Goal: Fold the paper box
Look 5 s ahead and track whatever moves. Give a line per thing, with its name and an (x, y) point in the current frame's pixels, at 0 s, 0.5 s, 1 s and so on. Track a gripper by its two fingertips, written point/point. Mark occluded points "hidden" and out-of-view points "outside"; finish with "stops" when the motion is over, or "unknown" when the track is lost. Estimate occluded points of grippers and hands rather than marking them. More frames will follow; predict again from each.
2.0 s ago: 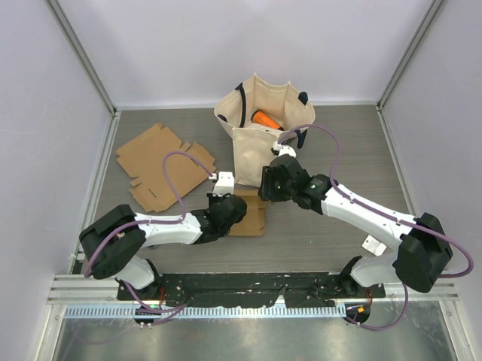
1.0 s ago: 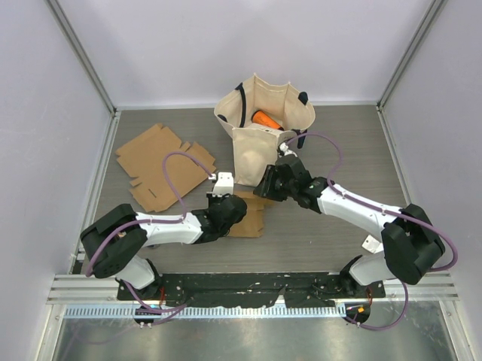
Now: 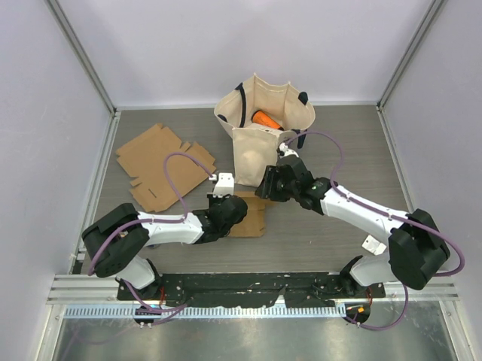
robot's right gripper: (256, 193)/(265, 195) (255, 193)/(261, 196) (257, 191)/(262, 195) (255, 190)/(263, 193) (249, 189)/(254, 192) (255, 189)/(255, 189) (271, 204)/(274, 204) (272, 207)/(273, 207) (265, 203)/(265, 203) (257, 204)/(257, 204) (267, 205)/(275, 204)

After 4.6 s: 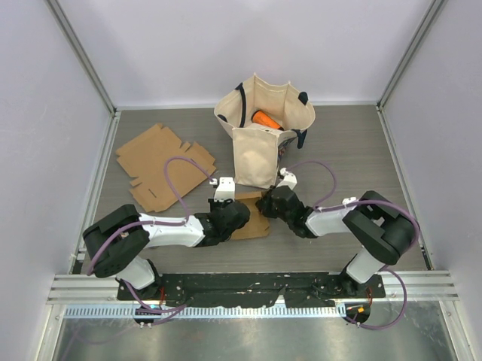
brown cardboard box: (246, 216) (246, 216) (246, 216) (245, 216) (242, 214) (240, 211) (236, 201) (232, 191) (232, 194) stops
robot's left gripper: (223, 204)/(224, 204) (224, 204)/(225, 204) (223, 205)/(224, 205) (223, 204)/(224, 204) (222, 205)/(223, 205) (214, 202)/(229, 202) (235, 215)/(235, 215) (240, 209)/(241, 209) (242, 210)/(242, 210) (246, 211)/(246, 211) (247, 213)/(247, 213)
robot's right gripper: (258, 204)/(258, 204) (273, 205)/(283, 203) (273, 200)/(281, 197) (266, 202)/(266, 202) (261, 205)/(261, 205) (262, 202)/(262, 202) (259, 200)/(259, 200) (259, 200)/(259, 200) (259, 200)/(259, 200) (255, 200)/(256, 200) (248, 203)/(253, 205)

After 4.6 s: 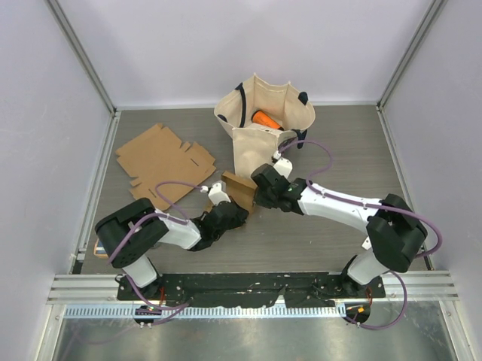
brown cardboard box: (234, 195) (232, 199) (230, 203) (228, 207) (228, 207) (231, 201) (231, 199) (233, 204) (237, 209) (239, 210) (241, 212)
robot's left gripper: (247, 212)/(247, 212) (247, 214)/(247, 214) (234, 210)/(246, 209) (194, 198)/(208, 196) (206, 193)/(217, 194) (213, 185)/(216, 186) (213, 184)/(214, 184) (217, 190)/(217, 190) (220, 194)/(221, 194) (222, 197)/(223, 197) (223, 199)/(224, 199)
robot's right gripper: (255, 199)/(256, 200) (245, 203)/(255, 207) (242, 204)/(256, 201) (261, 209)/(272, 204) (252, 212)/(262, 206) (250, 213)/(259, 206) (253, 203)/(263, 197) (261, 201)/(270, 196) (252, 199)/(259, 194) (259, 190)/(260, 190) (261, 197)/(262, 197)

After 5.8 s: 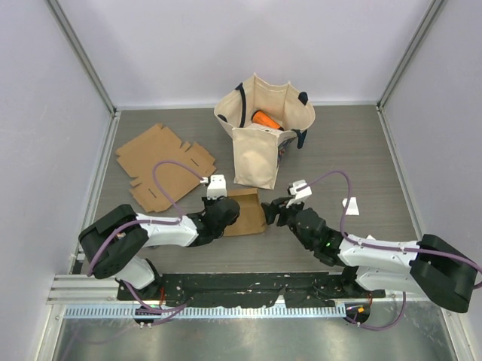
brown cardboard box: (242, 213) (242, 214) (242, 214) (240, 213) (240, 211) (238, 217) (234, 217) (227, 215) (227, 215) (228, 213) (227, 211)
robot's left gripper: (220, 201)/(221, 201) (214, 206)/(230, 206) (220, 217)/(231, 218) (234, 228)/(249, 239) (244, 231)/(254, 250) (250, 235)/(251, 236) (246, 217)/(246, 218) (227, 197)/(227, 197) (222, 198)/(222, 198) (219, 192)/(219, 192) (218, 192)/(218, 191)
robot's right gripper: (262, 204)/(278, 199) (257, 206)/(276, 204) (259, 228)/(272, 228) (257, 219)/(259, 220) (261, 222)/(261, 222) (261, 226)/(264, 228) (282, 187)/(301, 192) (345, 191)/(365, 209) (347, 200)/(364, 217) (332, 199)/(352, 211) (333, 195)/(354, 205)

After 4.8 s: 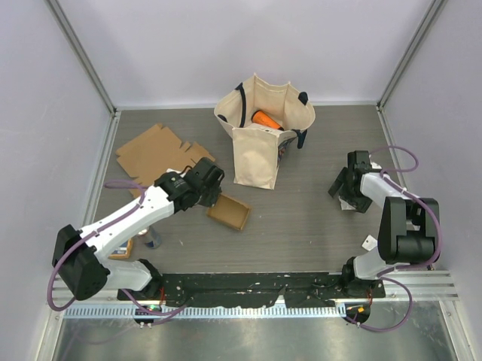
brown cardboard box: (229, 212) (225, 209) (223, 209) (221, 212) (221, 223) (227, 229) (231, 230) (228, 232) (229, 230) (236, 220) (239, 221)
small white packet: (347, 202) (343, 202) (339, 204) (310, 213) (263, 229) (234, 235) (225, 234) (221, 235) (221, 232) (228, 224) (231, 228)
robot's left gripper: (218, 192)/(218, 192) (214, 189)/(215, 189) (215, 188)/(215, 188) (213, 191)/(213, 191) (211, 201)/(211, 201) (216, 212)/(216, 212) (219, 213)/(219, 213) (218, 213)/(218, 212) (217, 211)/(217, 211) (202, 219)/(216, 195) (198, 207)/(221, 211)
robot's right gripper: (335, 198)/(356, 210) (333, 193)/(353, 202) (339, 197)/(349, 202) (312, 204)/(315, 205) (245, 231)/(248, 230) (222, 225)/(227, 217) (239, 222)/(251, 207) (250, 234)/(262, 221) (245, 221)/(249, 218) (255, 213)/(256, 213) (260, 215)/(261, 215)

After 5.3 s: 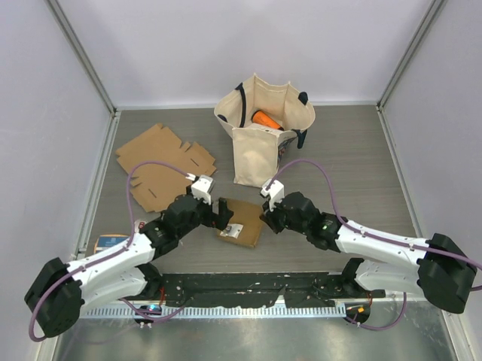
brown cardboard box: (241, 223) (242, 220) (242, 218) (241, 218) (241, 215) (239, 205) (240, 204) (244, 211) (245, 216) (247, 219) (249, 218)
small white packet: (232, 230) (233, 227) (232, 226) (231, 226) (232, 223) (232, 212) (234, 209) (239, 214) (240, 217) stops
robot's left gripper: (211, 202)/(232, 211) (222, 204)/(235, 212) (214, 198)/(230, 206) (224, 203)/(230, 207) (223, 203)/(223, 203) (219, 193)/(219, 193) (224, 188)/(224, 188) (228, 198)/(228, 198) (229, 209)/(230, 209) stops
robot's right gripper: (261, 216)/(262, 216) (263, 216)/(263, 215) (262, 215)/(263, 214) (262, 216)/(262, 215) (262, 210)/(262, 209) (259, 196)/(259, 196) (263, 190)/(264, 190) (265, 204)/(266, 204) (267, 210)/(268, 210) (251, 217)/(267, 215) (265, 228)/(284, 227)

